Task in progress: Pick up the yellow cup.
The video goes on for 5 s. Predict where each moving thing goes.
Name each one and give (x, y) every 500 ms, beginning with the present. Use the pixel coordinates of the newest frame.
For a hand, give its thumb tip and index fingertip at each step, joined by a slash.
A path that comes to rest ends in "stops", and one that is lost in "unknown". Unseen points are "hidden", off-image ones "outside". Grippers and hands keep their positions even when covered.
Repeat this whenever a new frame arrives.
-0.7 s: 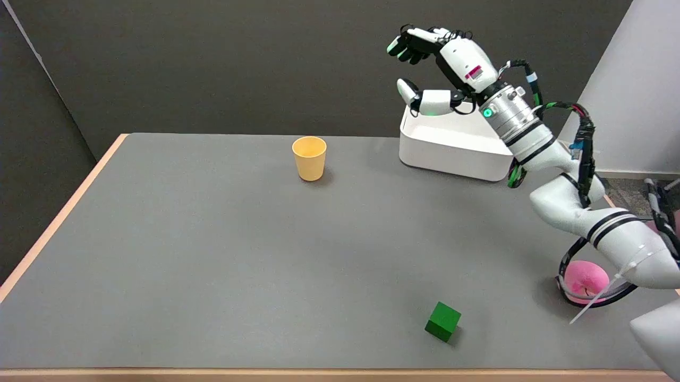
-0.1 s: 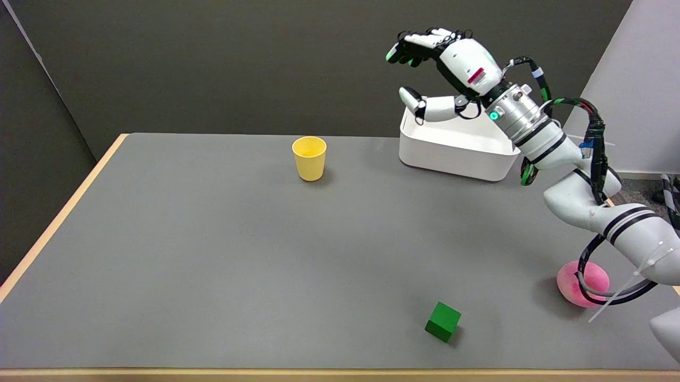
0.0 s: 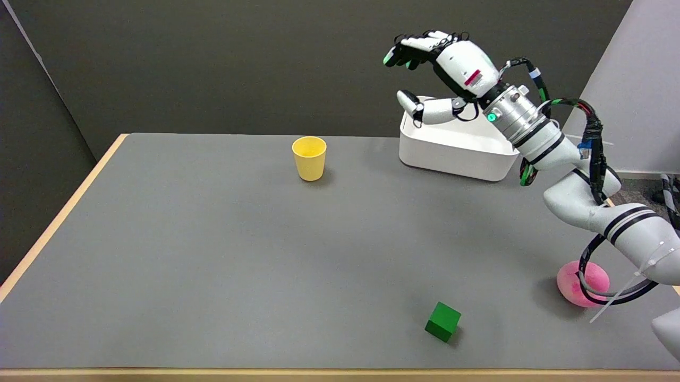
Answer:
white robot hand: (399, 92)/(385, 63) (369, 117)/(352, 85) (339, 142)/(319, 107) (311, 152)/(289, 105) (298, 161)/(277, 112) (297, 166)/(278, 120) (298, 171)/(281, 126) (303, 171)/(286, 128) (308, 172)/(291, 130) (312, 170)/(294, 134) (313, 170)/(294, 136)

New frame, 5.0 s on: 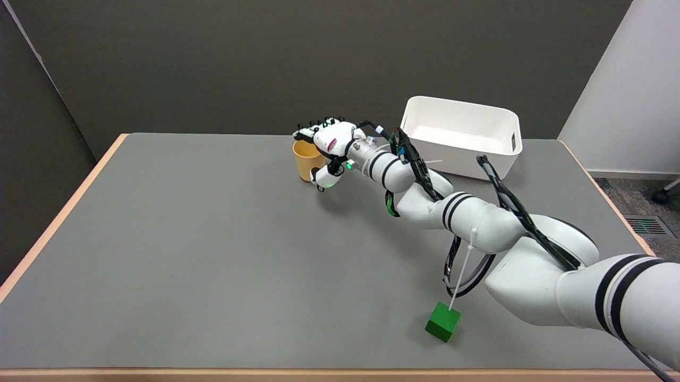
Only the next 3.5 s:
white robot hand: (313, 170)/(294, 136) (310, 167)/(293, 128) (309, 164)/(293, 123) (316, 162)/(304, 130) (323, 167)/(314, 145) (320, 170)/(313, 152) (314, 171)/(309, 155) (311, 173)/(307, 156)

